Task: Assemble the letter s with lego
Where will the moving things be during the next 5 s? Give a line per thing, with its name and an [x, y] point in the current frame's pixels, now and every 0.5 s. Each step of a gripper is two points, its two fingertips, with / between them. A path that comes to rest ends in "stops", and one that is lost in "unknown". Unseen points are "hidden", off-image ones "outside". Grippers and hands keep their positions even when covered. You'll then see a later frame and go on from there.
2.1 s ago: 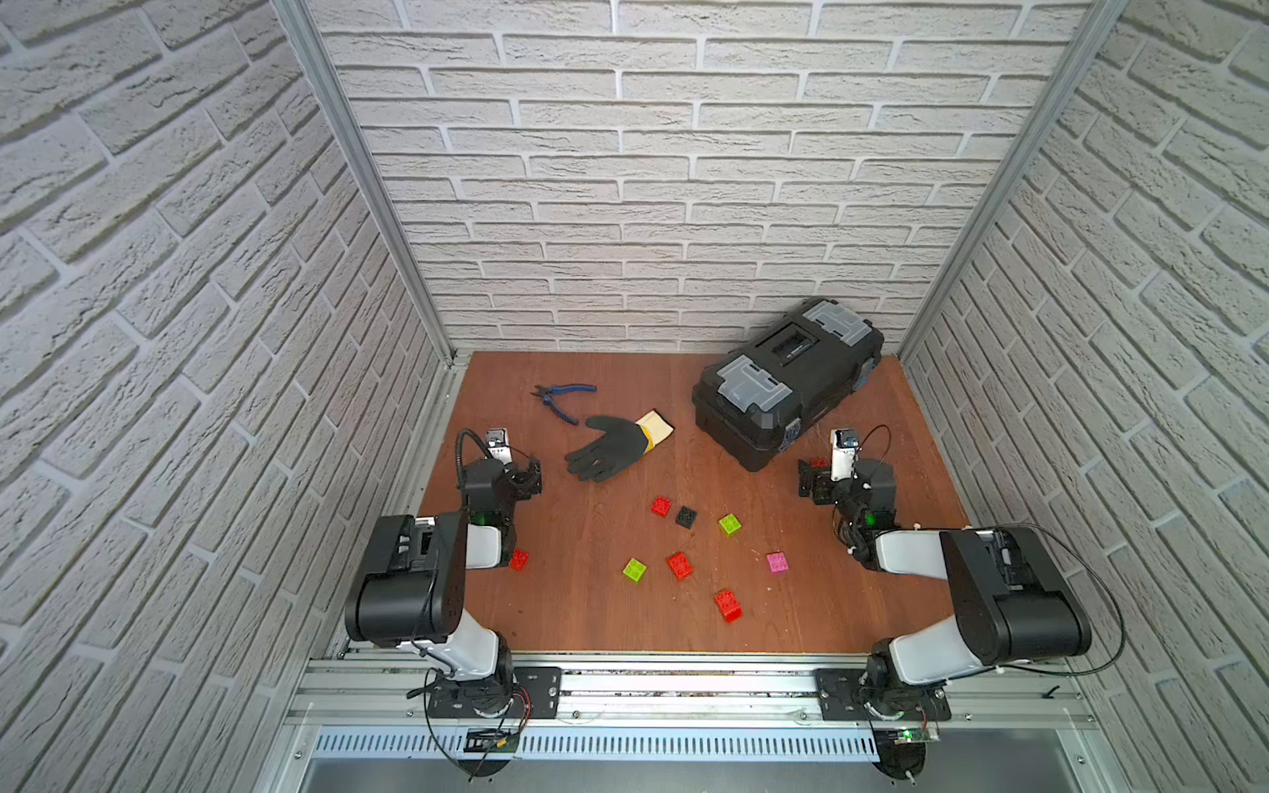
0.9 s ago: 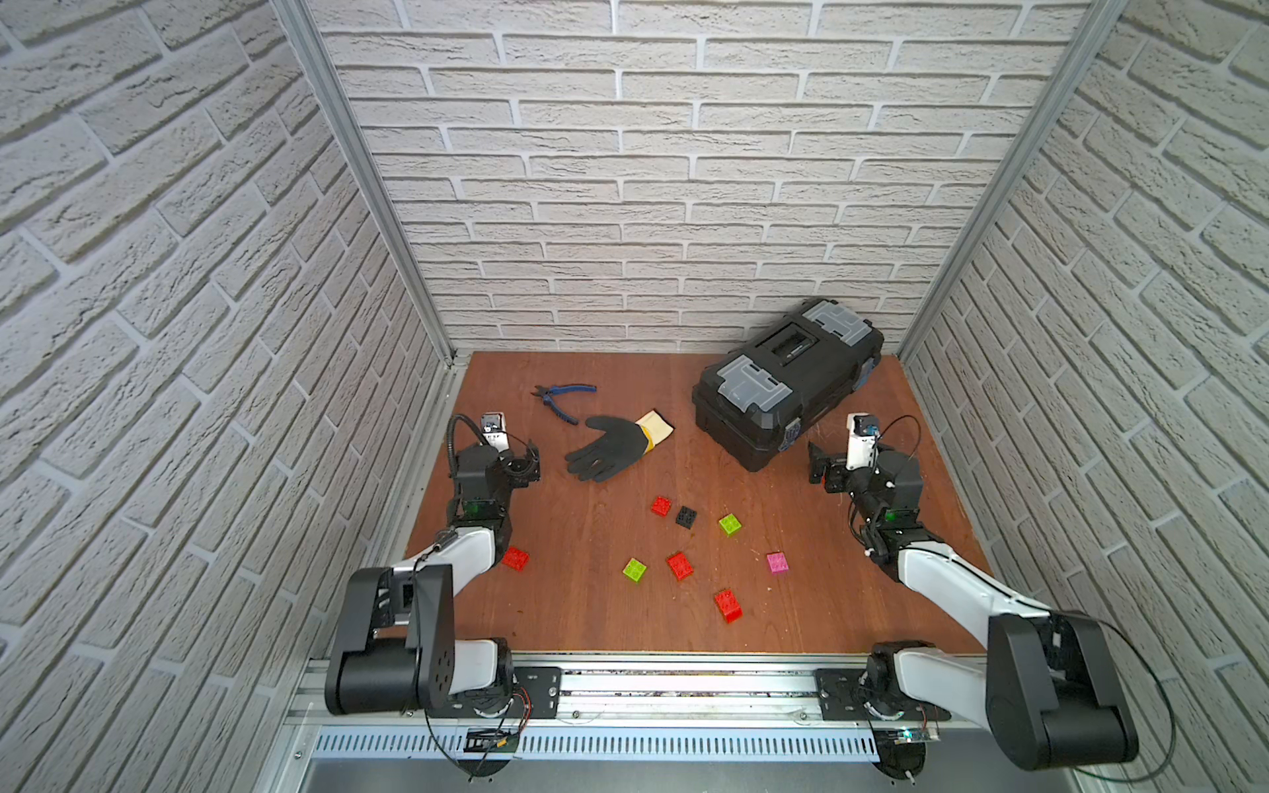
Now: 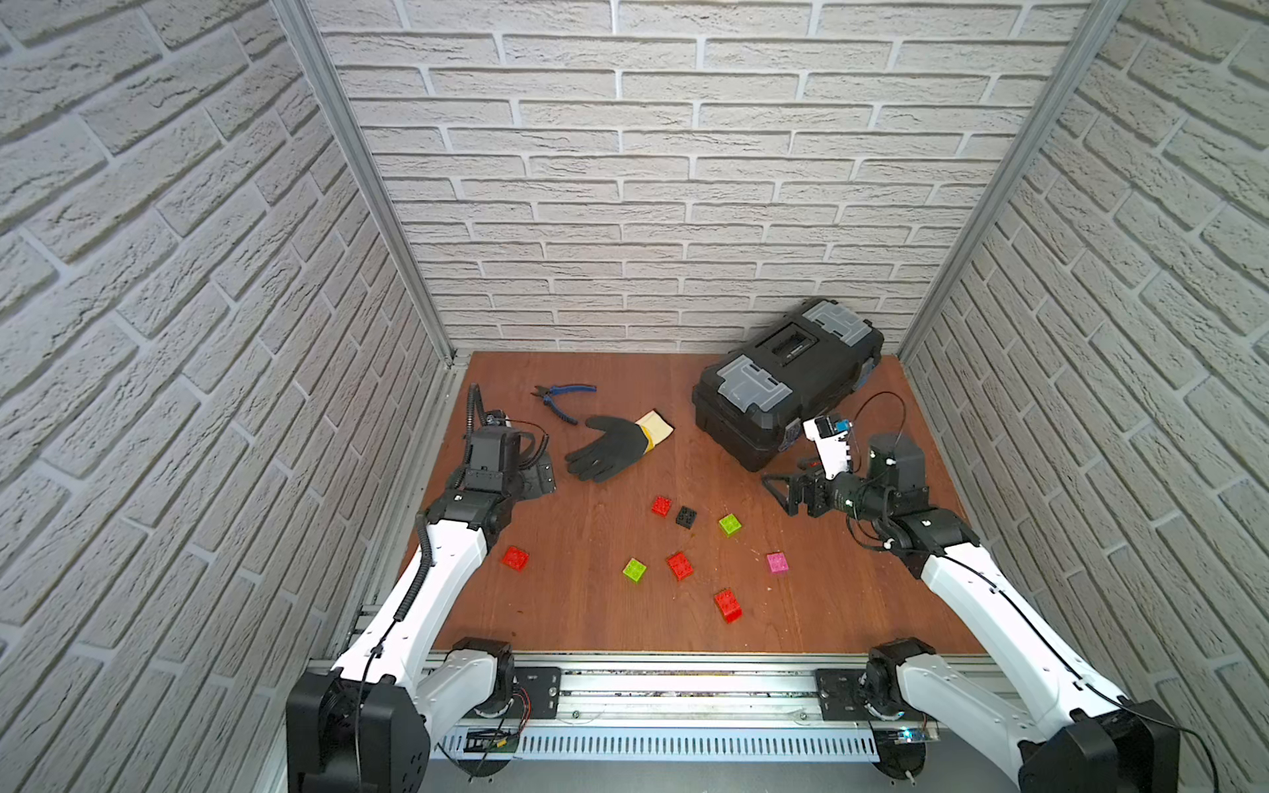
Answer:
robot's left gripper: [491, 474]/[543, 463] [492, 521]/[538, 494] [493, 567]/[524, 530] [506, 562]/[523, 538] [519, 557]/[528, 542] [567, 542]/[577, 527] [598, 532]/[606, 518] [607, 525]/[616, 508] [612, 527]/[626, 505] [619, 522]/[633, 500] [619, 514]/[641, 489]
robot's right gripper: [762, 478]/[795, 463] [736, 513]/[763, 493] [711, 526]/[735, 506] [701, 528]/[724, 508] [702, 529]/[726, 509] [713, 516]/[738, 500] stops

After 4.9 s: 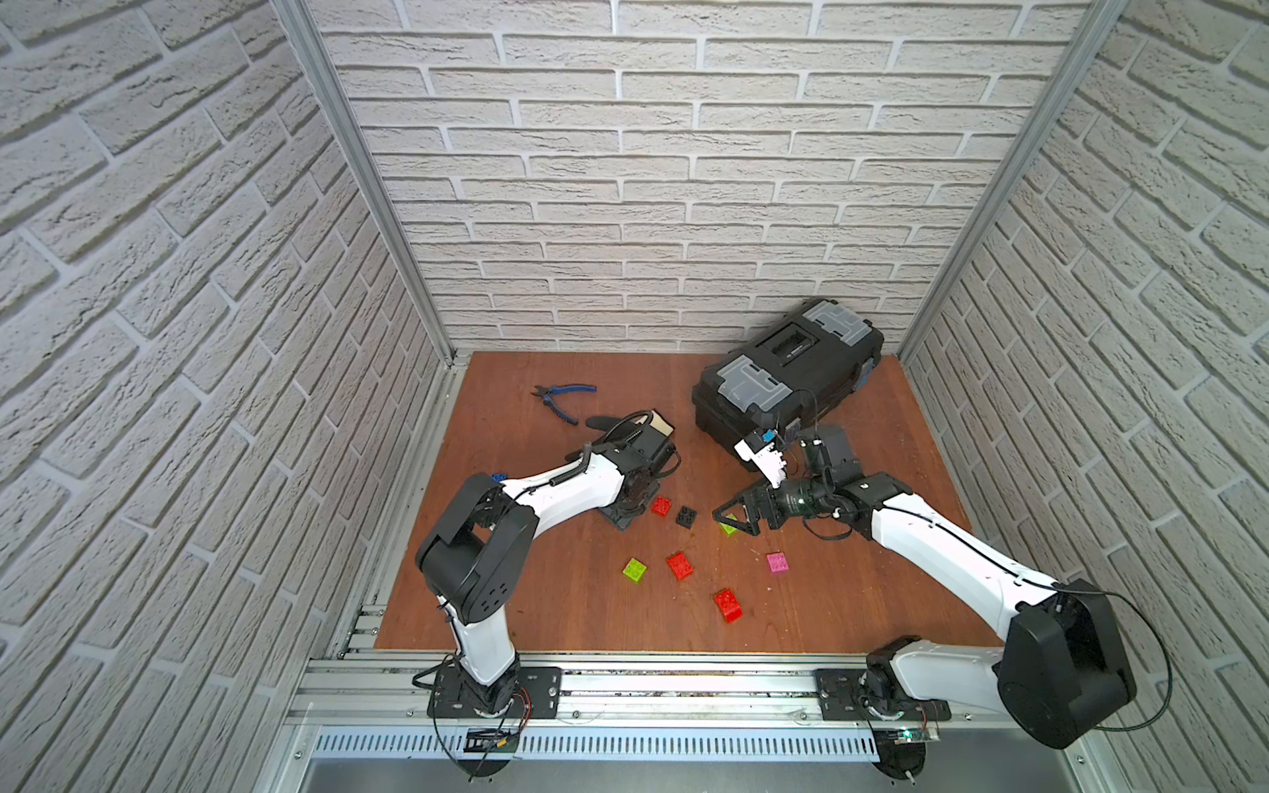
robot's left gripper: [620, 516]/[641, 491] [620, 493]/[655, 483] [642, 484]/[676, 491] [651, 489]/[679, 498] [652, 493]/[676, 501] [654, 500]/[672, 506] [653, 501]/[668, 506] [631, 486]/[647, 490] [623, 498]/[639, 502] stops
robot's right gripper: [715, 514]/[736, 498] [718, 512]/[739, 499] [719, 513]/[743, 501] [725, 520]/[753, 508] [727, 521]/[755, 509] [728, 523]/[756, 511] [730, 522]/[759, 510] [719, 521]/[745, 509] [708, 527]/[734, 514] stops

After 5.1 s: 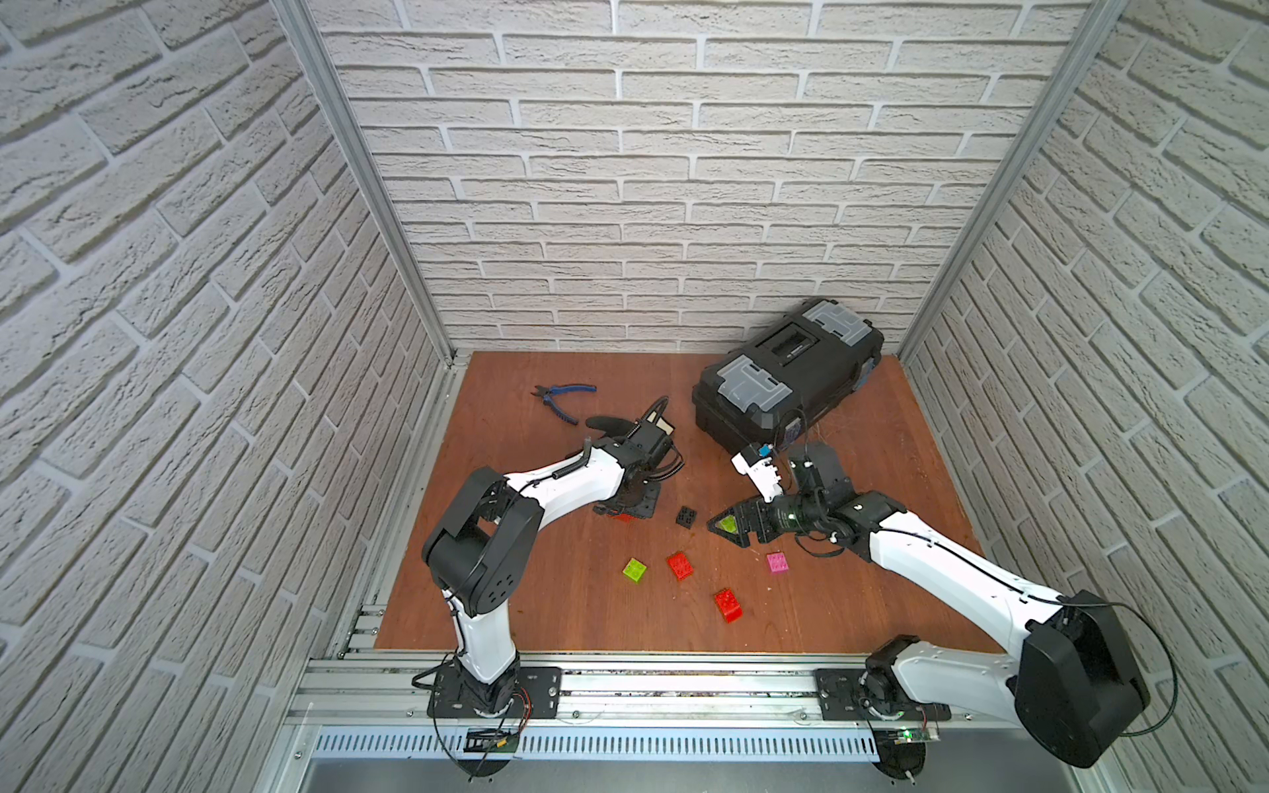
robot's left gripper: [626, 503]/[641, 507] [626, 503]/[642, 506] [626, 503]/[645, 505] [619, 501]/[643, 503] [622, 492]/[659, 499] [658, 493]/[691, 504] [675, 501]/[699, 511] [680, 506]/[703, 515] [680, 510]/[698, 516] [678, 512]/[695, 518] [673, 509]/[688, 515]
robot's right gripper: [708, 526]/[735, 514] [708, 526]/[735, 514] [711, 527]/[737, 513] [714, 531]/[740, 515] [716, 532]/[742, 516] [729, 527]/[759, 512] [739, 529]/[771, 518] stops

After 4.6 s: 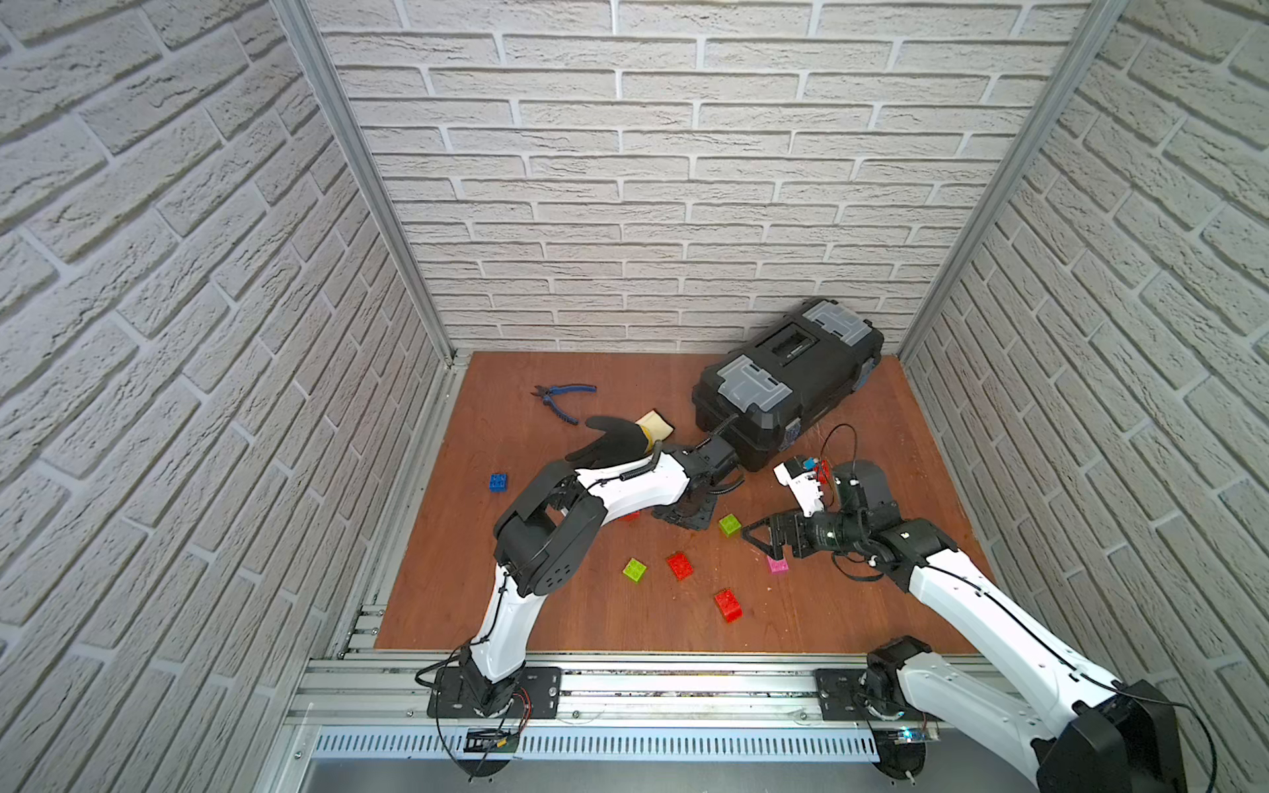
robot's left gripper: [678, 513]/[694, 519] [665, 499]/[681, 505] [628, 494]/[644, 498] [616, 498]/[632, 501] stops
robot's right gripper: [744, 532]/[773, 523] [741, 529]/[769, 520] [721, 529]/[744, 520] [708, 525]/[732, 517] stops

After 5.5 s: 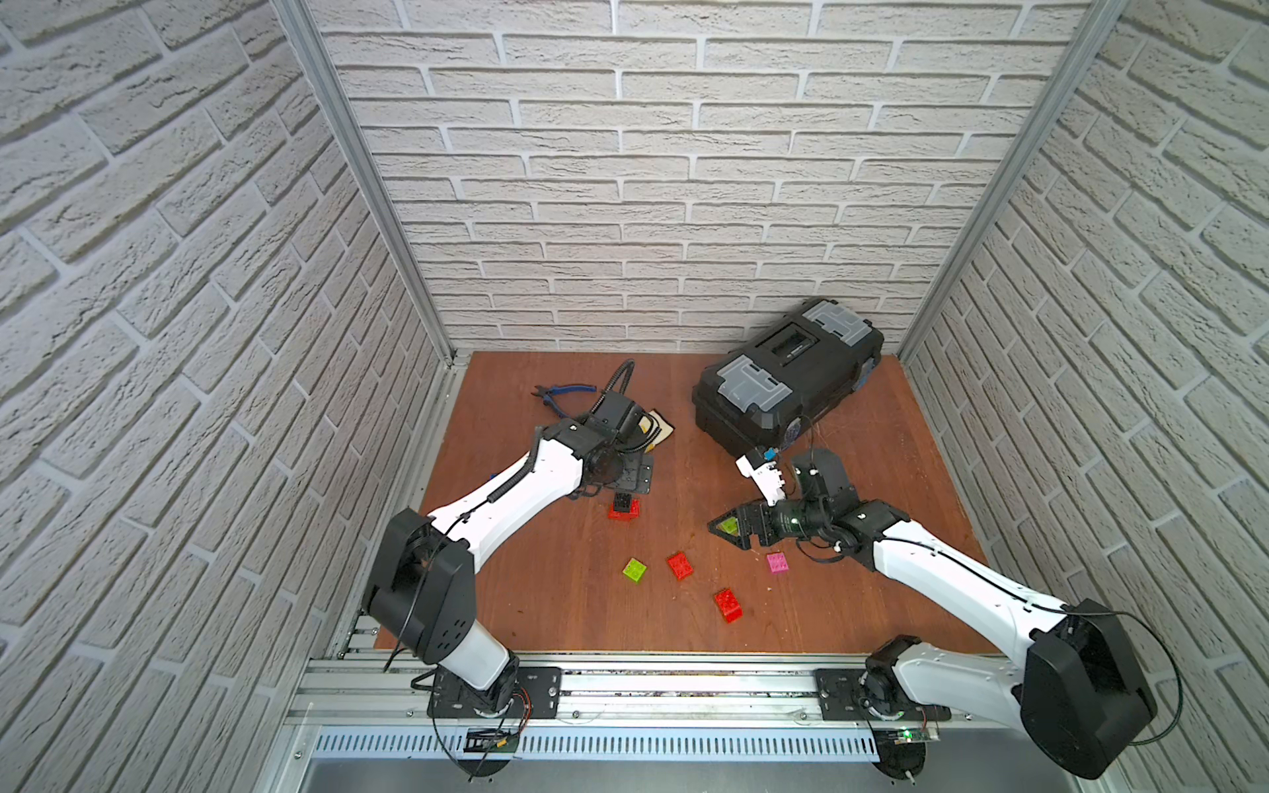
robot's left gripper: [594, 471]/[643, 477] [552, 470]/[601, 471] [546, 471]/[594, 470] [549, 468]/[597, 473] [555, 474]/[601, 480] [560, 477]/[605, 482] [567, 481]/[611, 484] [561, 479]/[605, 482] stops
robot's right gripper: [709, 528]/[735, 517] [709, 517]/[736, 504] [704, 506]/[731, 493] [693, 526]/[720, 507] [658, 572]/[682, 540] [629, 589]/[648, 560] [630, 584]/[647, 558] [626, 584]/[643, 556] [632, 584]/[647, 561] [630, 577]/[638, 563] [632, 583]/[634, 568]

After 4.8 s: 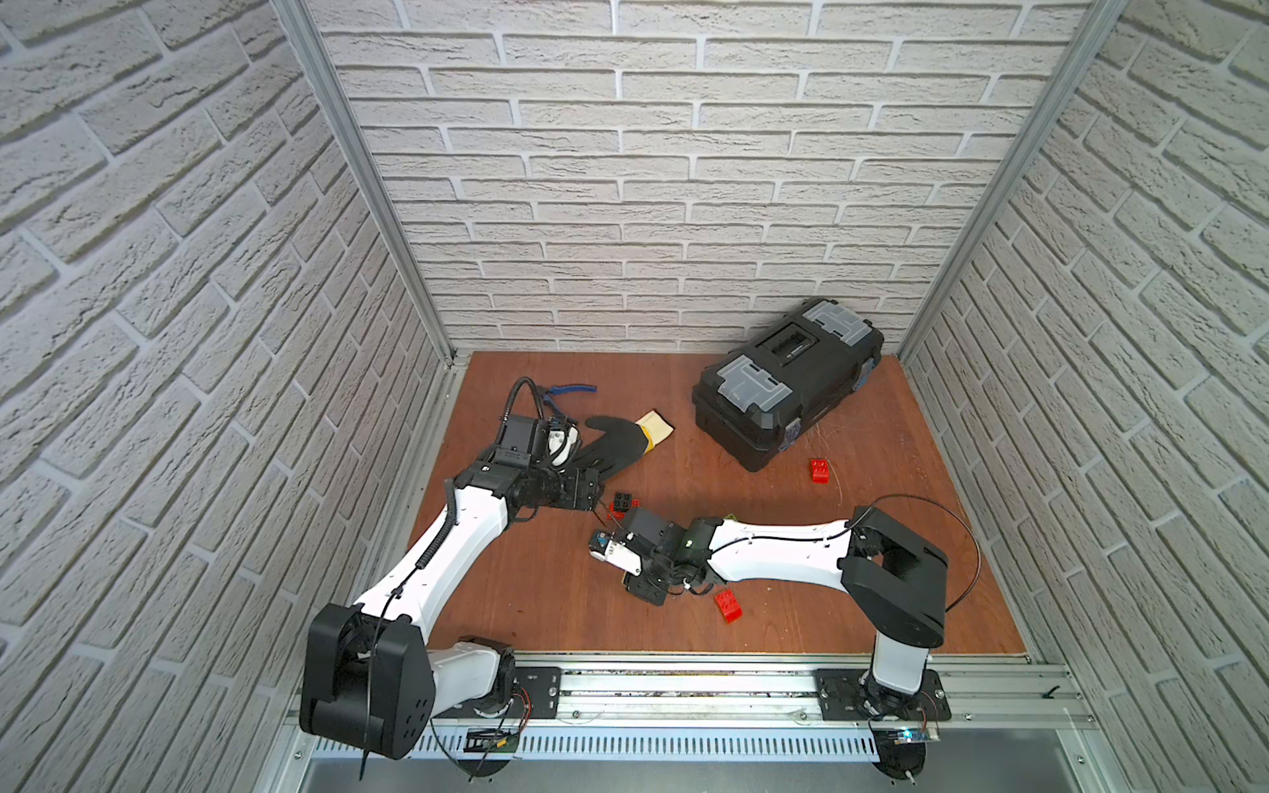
robot's right gripper: [630, 583]/[635, 568] [629, 572]/[629, 556] [630, 581]/[630, 562] [633, 576]/[636, 542] [675, 552]/[693, 524] [670, 565]/[697, 547] [671, 569]/[691, 557] [676, 571]/[691, 563] [688, 562]/[705, 562] [687, 564]/[704, 570] [681, 568]/[701, 576]

